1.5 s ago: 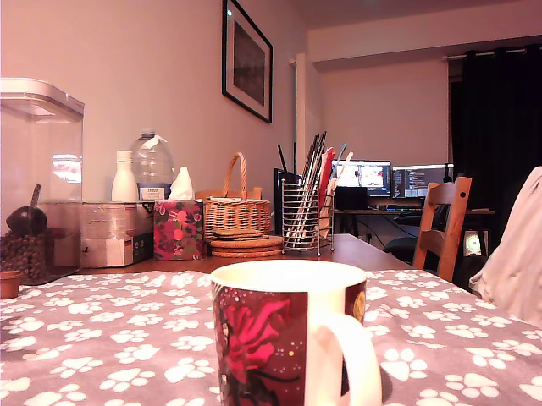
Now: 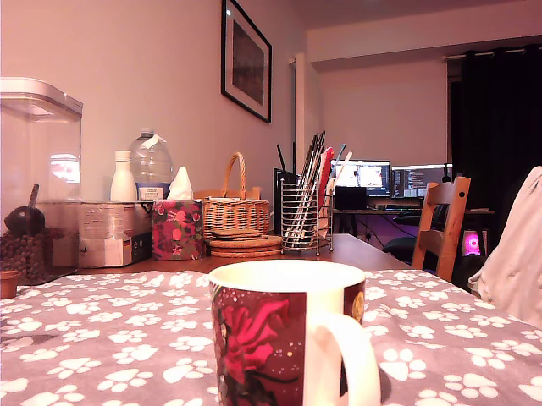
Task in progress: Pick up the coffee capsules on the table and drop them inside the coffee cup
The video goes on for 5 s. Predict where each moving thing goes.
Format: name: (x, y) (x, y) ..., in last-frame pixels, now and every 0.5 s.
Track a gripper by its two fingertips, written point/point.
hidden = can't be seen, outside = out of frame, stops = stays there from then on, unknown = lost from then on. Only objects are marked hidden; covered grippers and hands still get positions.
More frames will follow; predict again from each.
gripper: outside outside outside outside outside outside outside/(10, 275) outside/(25, 279) outside/(33, 288) (2, 293)/(24, 290) (10, 292)/(26, 290)

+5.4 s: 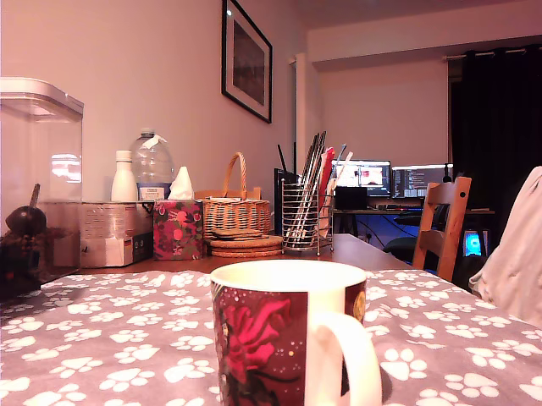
orange coffee capsule: hidden hidden (36, 172) (53, 147) (69, 137) (96, 126) (142, 120) (180, 118) (209, 118) (234, 120) (246, 134)
gripper: (22, 291)/(37, 289) (32, 237)/(45, 235) (41, 181)/(53, 179) (59, 159)/(70, 157) (70, 161)/(81, 157) (104, 142)/(114, 137) (154, 133)/(163, 127) (193, 133)/(202, 126) (223, 140)/(233, 132) (253, 134)/(264, 124) (267, 154)/(279, 144)

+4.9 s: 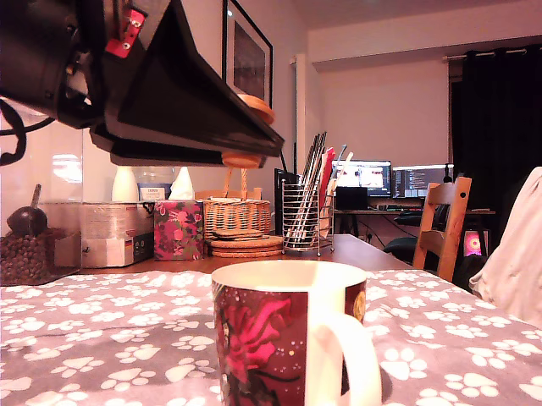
orange coffee capsule: (246, 131) (243, 144) (238, 156) (242, 167) (263, 190) (274, 219) (270, 239) (266, 246) hidden hidden hidden
gripper: (264, 151)/(276, 141) (264, 168)/(276, 159) (249, 200)/(261, 193) (257, 178)/(270, 169) (278, 209)/(291, 204) (287, 261)/(302, 261) (285, 271)/(299, 271) (278, 277)/(292, 278) (269, 274)/(311, 276) (271, 274)/(299, 276) (264, 144)/(265, 144)

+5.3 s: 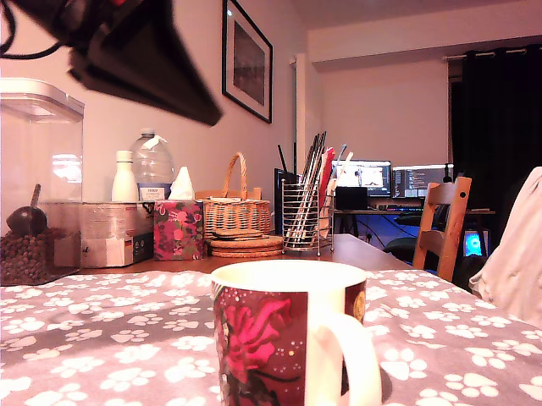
gripper: (222, 115)/(222, 115) (162, 145)/(162, 145) (123, 161)/(123, 161) (131, 153)/(131, 153) (153, 131)/(154, 131) (159, 127)/(159, 127) (154, 158)/(154, 157) (159, 201)/(189, 182) (177, 217)/(228, 192) (183, 275)/(241, 248) (184, 290)/(242, 264)

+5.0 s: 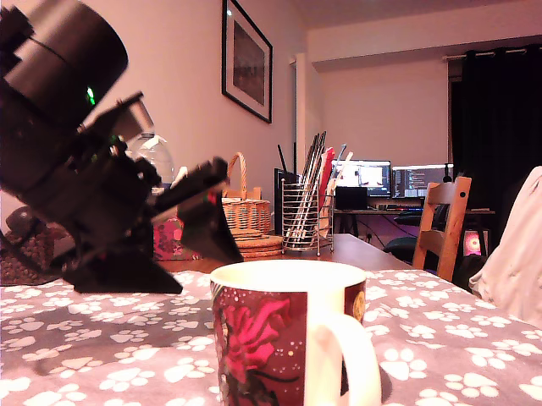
pale green coffee capsule: hidden hidden hidden hidden (228, 312) hidden (244, 252) (252, 221) (253, 189) (243, 168) (237, 156)
gripper: (184, 290)/(242, 264) (191, 293)/(251, 271) (197, 321)/(259, 302) (209, 325)/(248, 314) (218, 322)/(239, 316) (224, 323)/(246, 317) (233, 305)/(253, 301) (244, 217)/(261, 213) (272, 147)/(288, 137) (255, 142)/(268, 128) (224, 174)/(234, 159)

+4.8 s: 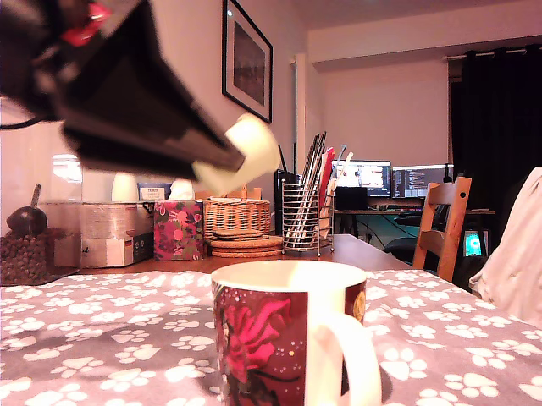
pale green coffee capsule: (237, 156) (236, 157) (245, 170) (269, 200) (279, 236) (282, 269) (285, 269) hidden hidden hidden hidden
gripper: (230, 172)/(240, 158) (224, 175)/(234, 159) (227, 186)/(238, 173) (247, 221)/(262, 212) (268, 257)/(287, 253) (270, 287)/(289, 286) (272, 285)/(291, 283) (268, 280)/(306, 275) (273, 239)/(295, 232) (267, 147)/(268, 147) (241, 125)/(241, 125)

